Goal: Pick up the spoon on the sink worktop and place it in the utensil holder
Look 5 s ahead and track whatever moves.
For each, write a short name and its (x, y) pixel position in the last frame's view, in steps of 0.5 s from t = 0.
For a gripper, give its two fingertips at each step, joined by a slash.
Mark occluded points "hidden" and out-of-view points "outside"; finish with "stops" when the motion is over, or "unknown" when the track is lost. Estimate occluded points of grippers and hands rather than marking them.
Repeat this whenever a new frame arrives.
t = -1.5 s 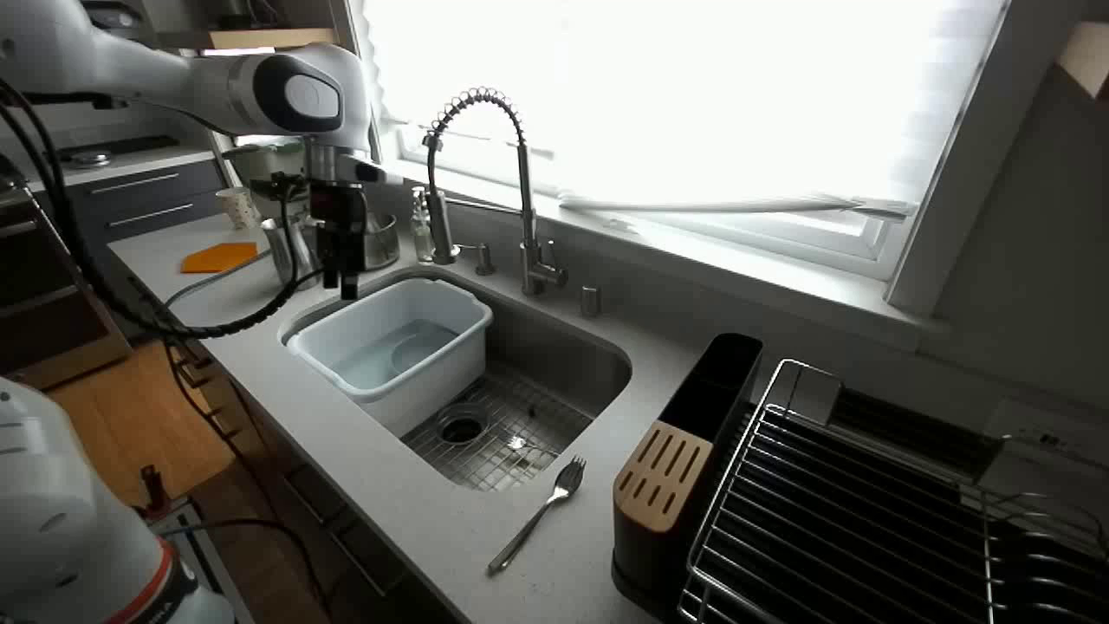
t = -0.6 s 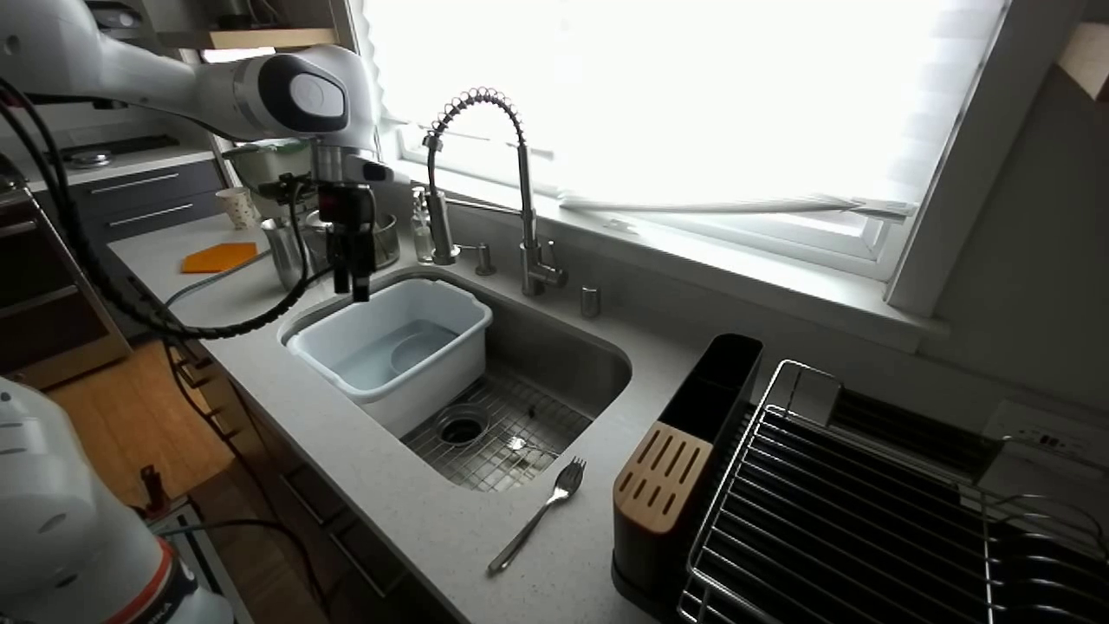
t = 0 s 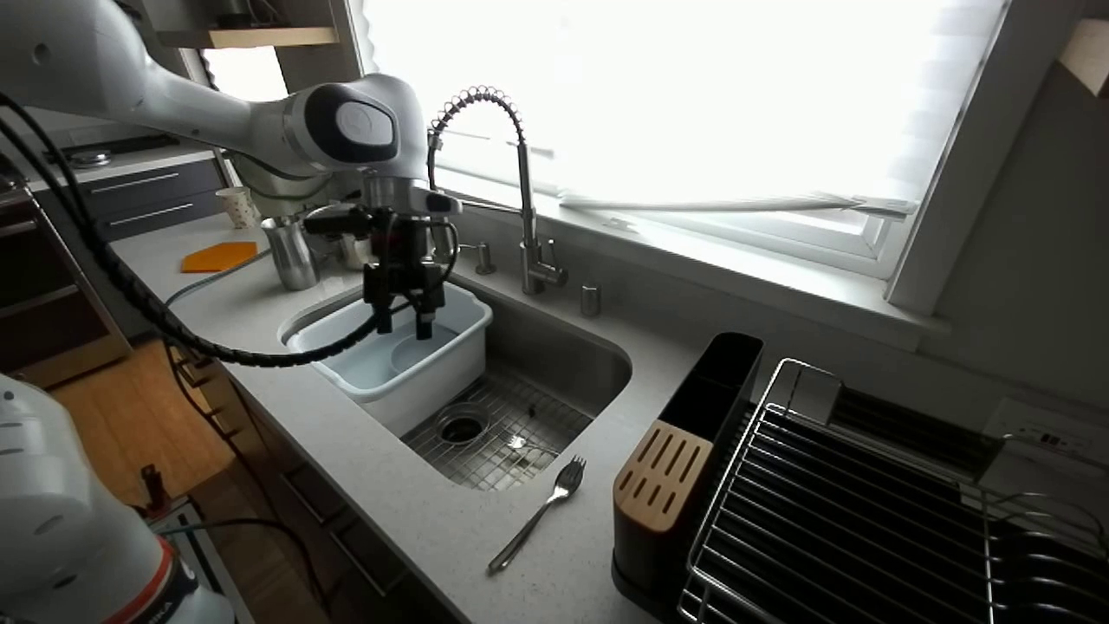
gripper: (424, 339)/(387, 334) (456, 390)/(405, 372) (468, 410)/(415, 390) (478, 413)/(424, 393) (529, 455)/(471, 433) (540, 490)/(484, 462) (557, 502)/(504, 472) (552, 509)/(522, 488) (546, 509)/(534, 501) stops

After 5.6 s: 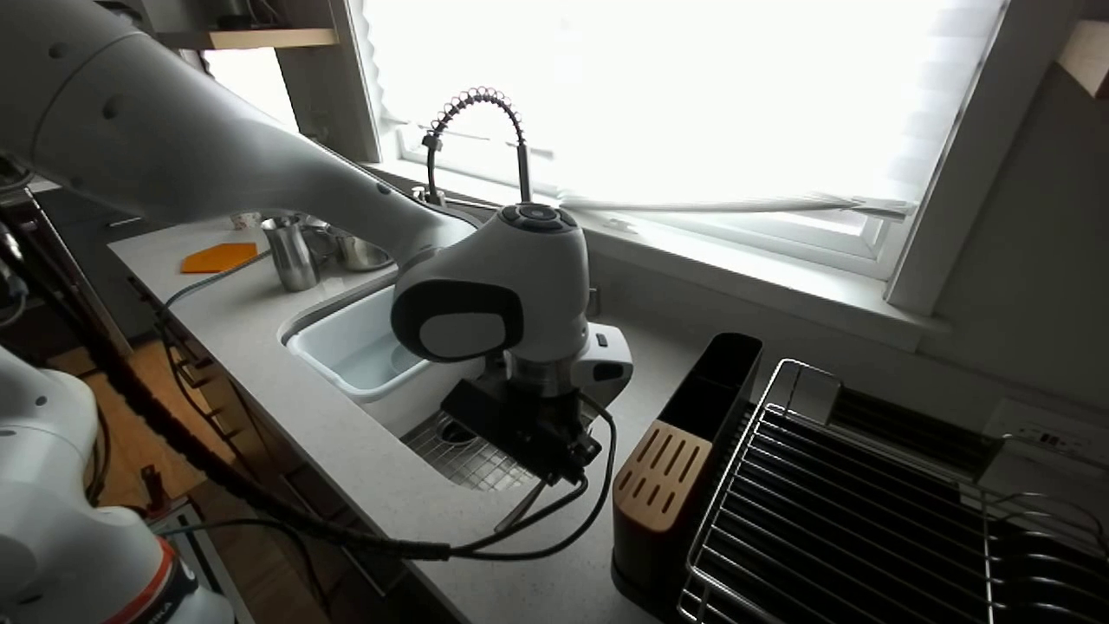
silver metal fork: (548, 477) (548, 445) (550, 427) (560, 404) (580, 364) (615, 342) (664, 336) (703, 339) (741, 348) (777, 354) (788, 355)
gripper: (555, 480)/(551, 477) (553, 443)/(548, 440) (553, 435)/(549, 433) (569, 414)/(564, 411) (588, 370)/(584, 367) (632, 343)/(628, 339) (681, 342)/(678, 337) (725, 346)/(721, 340) (757, 360)/(753, 354) (799, 367)/(795, 361) (805, 366)/(801, 360)

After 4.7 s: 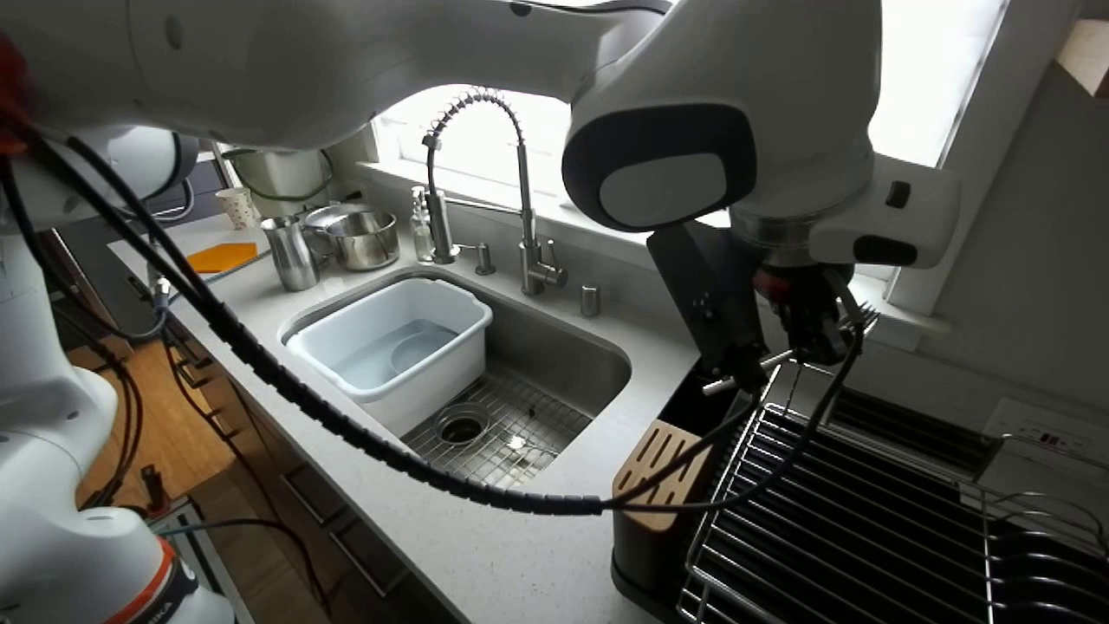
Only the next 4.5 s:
silver metal fork: (792, 354) (785, 356) (778, 358) (767, 363) (749, 375) (731, 388) (716, 400) (709, 406) stops
gripper: (806, 364)/(802, 358) (804, 374)/(800, 368) (791, 373)/(788, 367) (776, 374)/(772, 368) (767, 384)/(764, 378) (758, 392)/(755, 387) (752, 397)/(738, 369) (760, 374)/(727, 315) (708, 323)/(675, 267) (679, 297)/(643, 246)

